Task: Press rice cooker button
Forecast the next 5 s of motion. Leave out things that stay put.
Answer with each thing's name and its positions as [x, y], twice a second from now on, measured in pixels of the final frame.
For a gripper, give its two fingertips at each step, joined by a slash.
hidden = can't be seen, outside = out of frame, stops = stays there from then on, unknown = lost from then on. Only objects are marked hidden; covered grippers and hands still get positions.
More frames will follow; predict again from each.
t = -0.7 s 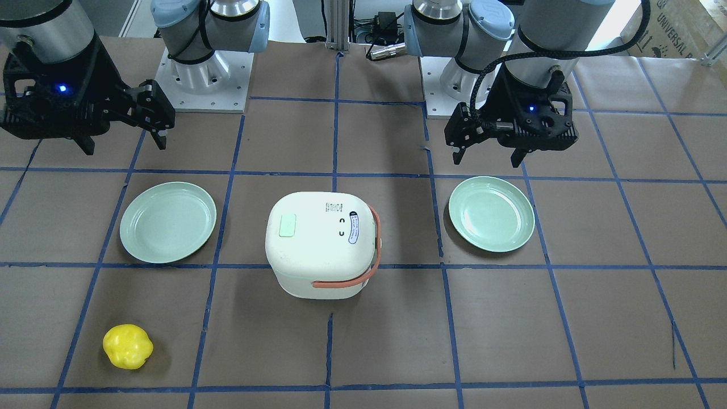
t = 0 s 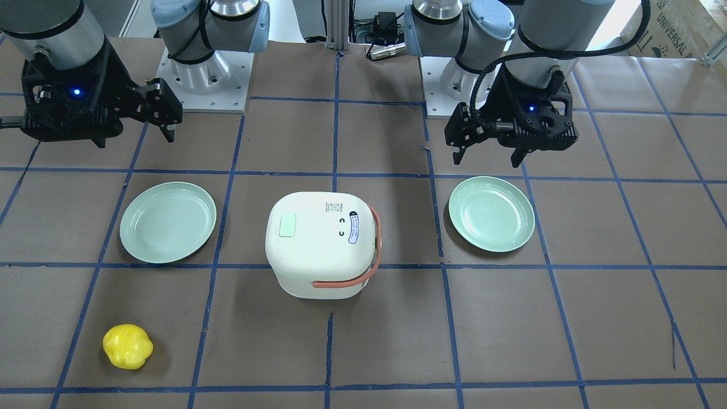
white rice cooker lid: [321, 233] [321, 233] [321, 233] [321, 233] [321, 233] [321, 233] [321, 233] [321, 233] [324, 229] [331, 218] [348, 214]
robot's right gripper: [169, 138]/[105, 142] [183, 144]/[119, 147] [261, 174]/[203, 178] [284, 203]/[274, 204] [281, 223]/[280, 223] [283, 229]/[283, 229] [285, 228]/[284, 228] [285, 228]/[284, 228] [285, 226]/[284, 226] [288, 218]/[266, 218] [277, 215]/[212, 216]

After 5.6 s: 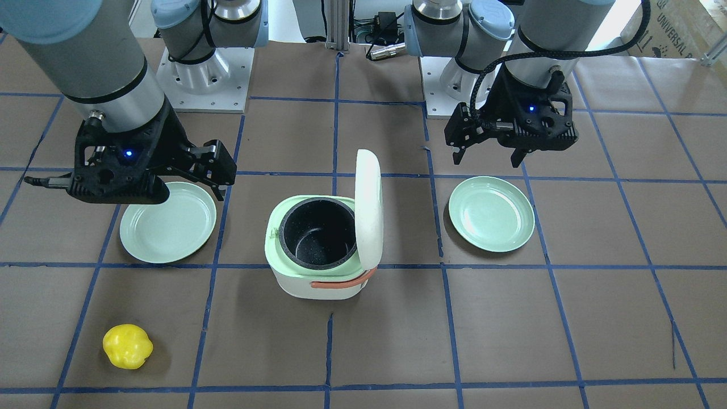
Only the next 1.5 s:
robot's right gripper: [220, 196]/[157, 196] [180, 171]/[119, 169] stops

